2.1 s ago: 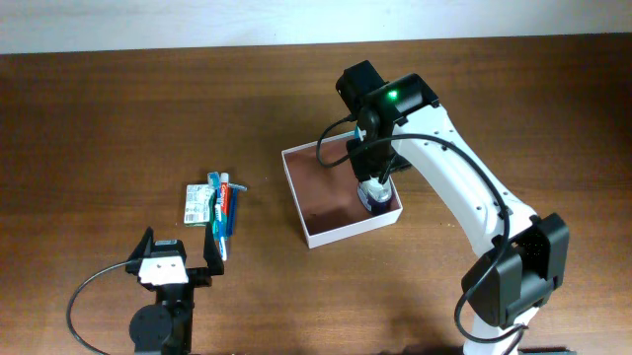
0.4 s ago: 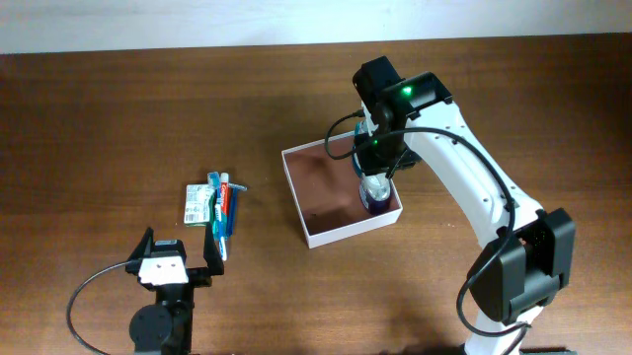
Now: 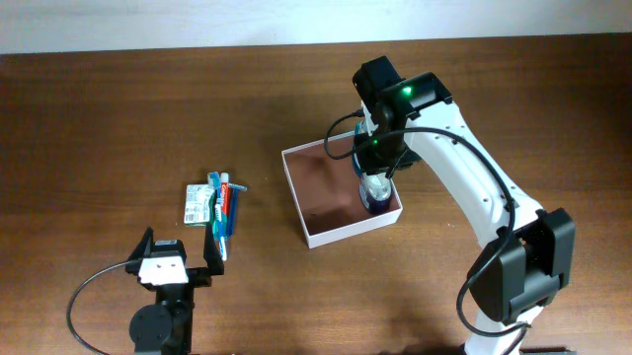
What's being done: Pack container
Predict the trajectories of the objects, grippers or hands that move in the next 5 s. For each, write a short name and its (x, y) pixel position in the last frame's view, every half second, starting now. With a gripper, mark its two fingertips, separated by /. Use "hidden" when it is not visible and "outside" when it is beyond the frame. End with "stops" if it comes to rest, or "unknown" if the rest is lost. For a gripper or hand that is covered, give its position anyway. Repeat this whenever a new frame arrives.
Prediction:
robot's right gripper: (370, 169)/(385, 166) (369, 167)/(384, 164) (369, 167)/(383, 163) (368, 169)/(386, 164) (371, 171)/(384, 168) (370, 168)/(384, 165) (366, 169)/(392, 161) (367, 131)/(386, 125) (459, 117)/(459, 118) (443, 167)/(443, 167) (413, 195)/(413, 195)

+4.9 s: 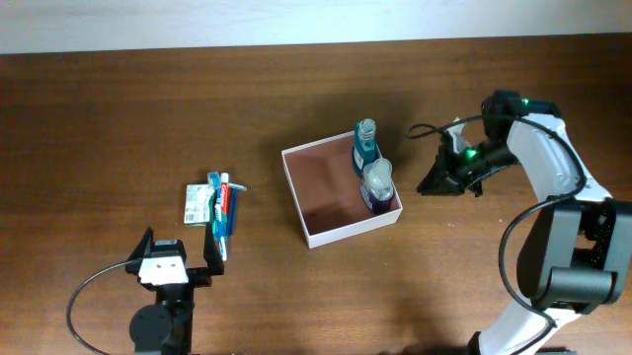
robot's right gripper: (418, 191)/(418, 191) (411, 183)/(411, 183) (390, 192)/(390, 192) (388, 192)/(388, 192) (402, 183)/(402, 183) (393, 190)/(393, 190) (385, 183)/(385, 183) (402, 177)/(402, 177) (390, 200)/(390, 201) (383, 196)/(383, 196) (408, 157)/(435, 177)

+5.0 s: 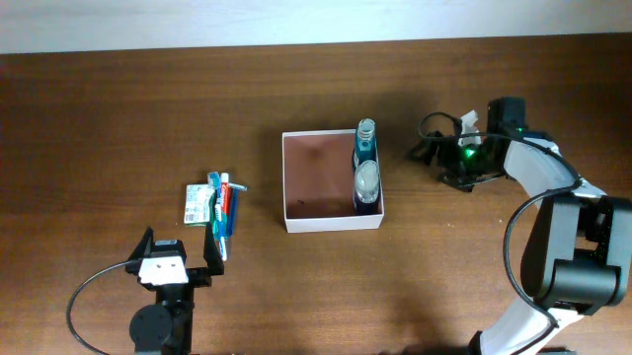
robot's left gripper: (154, 228)/(207, 225) (154, 228)/(207, 225) (154, 228)/(207, 225) (154, 228)/(207, 225) (154, 228)/(207, 225) (152, 227)/(206, 224) (141, 217)/(200, 215) (191, 188)/(237, 193) (232, 206)/(254, 206) (203, 202)/(230, 201) (208, 201)/(234, 200)
robot's right gripper: (408, 157)/(435, 177) (449, 133)/(476, 153) stops

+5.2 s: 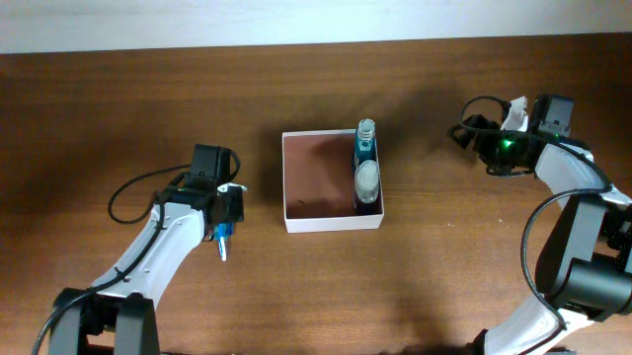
blue and white toothbrush: (218, 215) (219, 215) (222, 216) (223, 213) (237, 172) (277, 139) (309, 158) (312, 177) (310, 181) stops
robot's left gripper: (209, 204)/(234, 202) (215, 206)/(232, 204) (216, 211)/(231, 208) (221, 209)/(224, 208) (218, 173)/(221, 173) (281, 131)/(283, 131) (307, 150)/(309, 150) (310, 166)/(312, 166) (306, 170)/(315, 170) (294, 155)/(303, 155) (226, 168)/(239, 166)

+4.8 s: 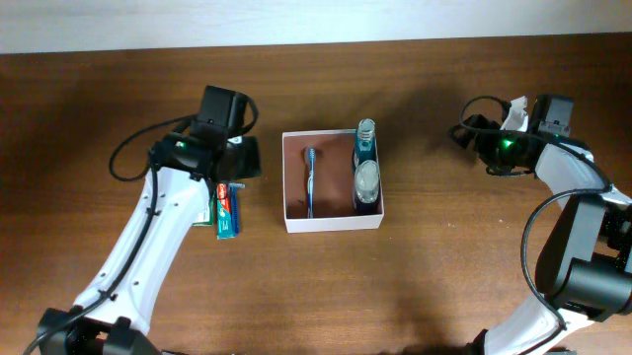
robot's left gripper: (234, 160)/(247, 159) (226, 185)/(238, 183) (217, 192)/(229, 190) (219, 193)/(228, 191) (236, 192)/(243, 191) (237, 191)/(244, 191) (232, 192)/(245, 191) (232, 193)/(244, 193) (231, 201)/(244, 200) (234, 199)/(244, 198) (236, 201)/(239, 201)

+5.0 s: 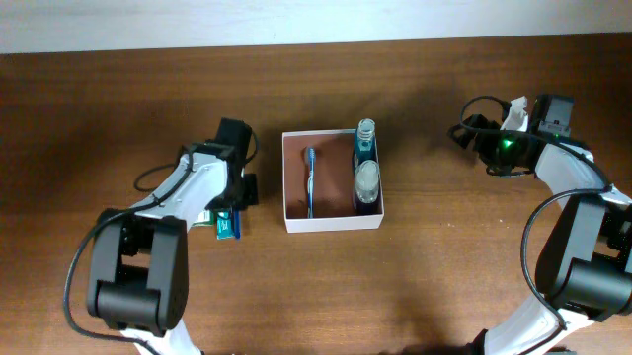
blue razor: (236, 211) (274, 192) (311, 172) (314, 180) (314, 186) (319, 201) stops
robot's left gripper: (236, 201)/(239, 201) (292, 141)/(295, 141) (320, 154)/(323, 154) (311, 164)/(314, 164) (308, 171)/(313, 171) (300, 162)/(313, 162) (218, 154)/(232, 153) (217, 184)/(233, 182) (218, 200)/(237, 196) (214, 198)/(233, 194) (216, 193)/(230, 191)

